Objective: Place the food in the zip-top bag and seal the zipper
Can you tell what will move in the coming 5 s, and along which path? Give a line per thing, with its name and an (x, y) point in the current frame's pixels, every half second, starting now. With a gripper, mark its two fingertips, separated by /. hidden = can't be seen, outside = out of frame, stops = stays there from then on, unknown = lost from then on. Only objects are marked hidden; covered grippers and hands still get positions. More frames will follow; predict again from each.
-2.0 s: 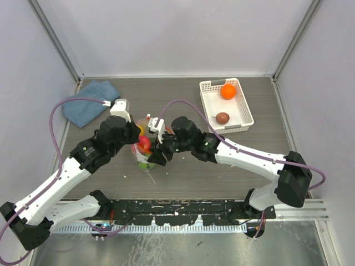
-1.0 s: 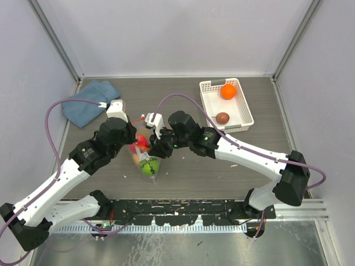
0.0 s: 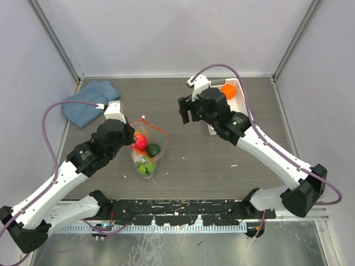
orange: (228, 91) hidden (228, 91) (228, 91) hidden hidden hidden hidden (205, 111) (182, 123) (159, 134)
robot's right gripper: (180, 111)/(196, 103) (213, 95)/(232, 96) (222, 94)/(240, 95) (219, 92)/(236, 92) (219, 93)/(235, 92) (225, 94)/(239, 94) (227, 95)/(242, 96) (217, 97)/(233, 99) (196, 111)/(212, 110) (173, 131)/(186, 122) (152, 145)/(159, 129)

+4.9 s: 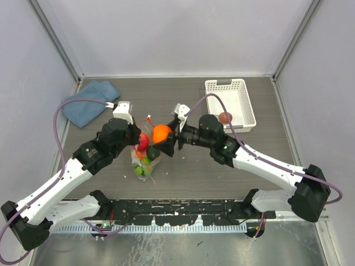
clear zip-top bag with orange zipper: (147, 148) (147, 148) (148, 149) (148, 150) (150, 149) (149, 149) (149, 149) (156, 144) (160, 140) stops
orange: (161, 134) (157, 140) (155, 148) (153, 155) (154, 156) (153, 156) (153, 156) (160, 151) (166, 147) stops
dark green avocado: (153, 152) hidden hidden hidden hidden hidden (153, 149) (162, 143) (169, 137) stops
red apple: (141, 142) (142, 142) (143, 142) (144, 142) (143, 142) (142, 142) (142, 142) (148, 138) (154, 134) stops
small striped green watermelon: (143, 167) (144, 168) (145, 168) (145, 168) (145, 168) (145, 168) (145, 168) (156, 163) (164, 158) stops
peach: (140, 154) (139, 154) (139, 154) (138, 155) (138, 155) (138, 155) (138, 155) (148, 150) (155, 147) stops
robot's right gripper: (154, 145)/(162, 129) (147, 148)/(152, 131) (145, 155)/(151, 140) (143, 156)/(150, 141) (146, 149)/(156, 134) (158, 138)/(171, 128) (165, 141)/(169, 138) (168, 131)/(168, 130) (175, 124)/(175, 124) (175, 125)/(176, 125) (169, 127)/(179, 121)

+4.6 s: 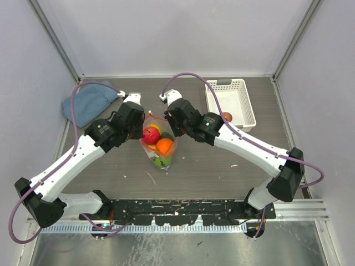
brown fruit with stem: (225, 117) hidden (225, 117) (225, 117) (225, 117) (225, 117) (226, 116) hidden (179, 117) (162, 129) (157, 136)
robot's right gripper: (173, 126)/(176, 125) (172, 123)/(184, 116) (205, 106)/(221, 104) (215, 109)/(233, 110) (217, 116)/(234, 118) (218, 118)/(231, 120) (219, 112)/(232, 114) (204, 108)/(218, 106) (174, 122)/(186, 113) (156, 138)/(164, 126) (152, 142)/(162, 133)

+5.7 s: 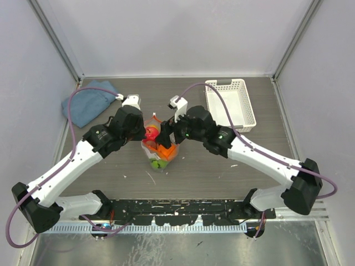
clear zip-top bag with orange zipper: (160, 142) (160, 143) (161, 143) (168, 142) (176, 140) (177, 140) (177, 140) (175, 140) (173, 139) (165, 137) (162, 136)
orange: (167, 150) (167, 150) (168, 151) (177, 146) (188, 141) (189, 140) (189, 140) (187, 140) (185, 140) (177, 136) (174, 134)
dark green avocado: hidden hidden (165, 140) (171, 138) (177, 137) (178, 136) (178, 136) (176, 135) (173, 134) (165, 133) (162, 132)
red apple: (151, 135) (151, 135) (151, 135) (157, 137) (163, 139) (164, 139) (164, 139) (162, 139) (160, 139) (152, 139) (149, 139)
small striped green watermelon: (159, 161) (159, 161) (160, 161) (172, 158) (185, 155) (186, 155) (186, 155) (184, 154) (181, 152) (174, 148) (171, 148)
yellow lemon: (153, 131) (153, 131) (153, 131) (155, 134) (158, 137) (158, 137) (158, 137) (155, 136) (152, 134) (143, 137) (140, 138)
peach: hidden hidden hidden hidden (169, 151) (169, 151) (169, 151) (167, 150) (166, 149) (158, 148) (155, 148)
robot's left gripper: (144, 130)/(144, 130) (144, 130)/(144, 130) (145, 130)/(146, 130) (155, 136)/(156, 136) (150, 131)/(158, 132) (141, 123)/(150, 123) (153, 116)/(158, 118) (160, 116)/(162, 118) (159, 118)/(159, 118) (152, 122)/(152, 122) (150, 123)/(151, 123)
robot's right gripper: (156, 139)/(168, 129) (168, 137)/(182, 131) (176, 140)/(178, 139) (182, 125)/(182, 125) (190, 125)/(190, 125) (191, 125)/(191, 125) (189, 126)/(189, 126) (187, 128)/(187, 128) (186, 126)/(187, 125) (181, 130)/(189, 121) (188, 147)/(197, 135)

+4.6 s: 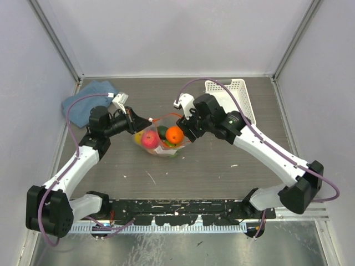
clear zip-top bag with orange zipper: (163, 136) (161, 136) (160, 136) (163, 139) (167, 140) (170, 141) (170, 141) (168, 141) (164, 143) (166, 144) (166, 145)
orange: (174, 135) (174, 134) (173, 134) (176, 135) (181, 136) (185, 136) (184, 136) (182, 137) (179, 138) (181, 140) (181, 140)
brown fruit with stem: hidden hidden hidden (166, 149) (171, 149) (175, 150) (174, 149) (172, 149) (170, 151) stops
dark green avocado: (163, 132) (162, 132) (161, 132) (164, 136) (168, 137) (172, 137) (171, 137) (169, 137) (167, 139) stops
red apple: (150, 139) (149, 139) (148, 140) (151, 143) (155, 144) (159, 146) (158, 146) (156, 147) (154, 148) stops
small striped green watermelon: (171, 147) (171, 148) (172, 148) (178, 151) (183, 152) (187, 152) (185, 152) (182, 152) (179, 152) stops
yellow lemon: (140, 137) (140, 138) (139, 139) (143, 146) (147, 147) (151, 149) (149, 149) (147, 149) (144, 150) stops
peach: (155, 148) (154, 148) (154, 149) (159, 153) (163, 154) (167, 155) (166, 155) (163, 155) (160, 156) stops
robot's left gripper: (151, 122)/(151, 122) (150, 123)/(151, 123) (148, 123)/(149, 123) (140, 123)/(141, 123) (141, 131)/(144, 131) (146, 129)/(151, 131) (151, 128)/(151, 129) (150, 128)/(150, 129) (150, 131)/(151, 132) (152, 134)/(152, 134) (152, 134)/(153, 135)
robot's right gripper: (184, 134)/(193, 123) (186, 149)/(195, 138) (187, 140)/(187, 140) (196, 133)/(196, 133) (200, 134)/(200, 134) (200, 134)/(200, 134) (202, 133)/(202, 133) (200, 135)/(201, 134) (182, 135)/(187, 127) (158, 135)/(160, 124) (145, 134)/(146, 126)

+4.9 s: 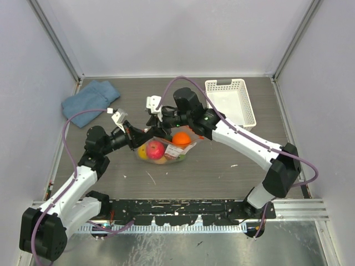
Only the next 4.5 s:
orange: (181, 140) (182, 141) (182, 141) (181, 140) (180, 141) (179, 141) (181, 138) (183, 135) stops
brown fruit with stem: (171, 153) (171, 153) (171, 153) (169, 152) (168, 151) (166, 150) (168, 145) (169, 140) stops
red apple: (155, 150) (155, 150) (155, 151) (153, 150) (153, 149) (150, 148) (152, 143) (154, 139) (155, 134) (154, 137)
robot's left gripper: (152, 134)/(153, 135) (153, 135)/(153, 135) (152, 134)/(152, 135) (149, 132)/(149, 132) (146, 131)/(146, 131) (143, 130)/(143, 130) (143, 130)/(143, 130) (145, 120)/(146, 120) (149, 126)/(150, 126) (134, 127)/(145, 124)
robot's right gripper: (146, 134)/(146, 125) (145, 132)/(145, 129) (147, 132)/(148, 130) (163, 131)/(163, 129) (178, 134)/(179, 132) (192, 138)/(194, 136) (200, 139)/(202, 138) (199, 127)/(201, 126) (196, 126)/(198, 125) (196, 127)/(205, 123)

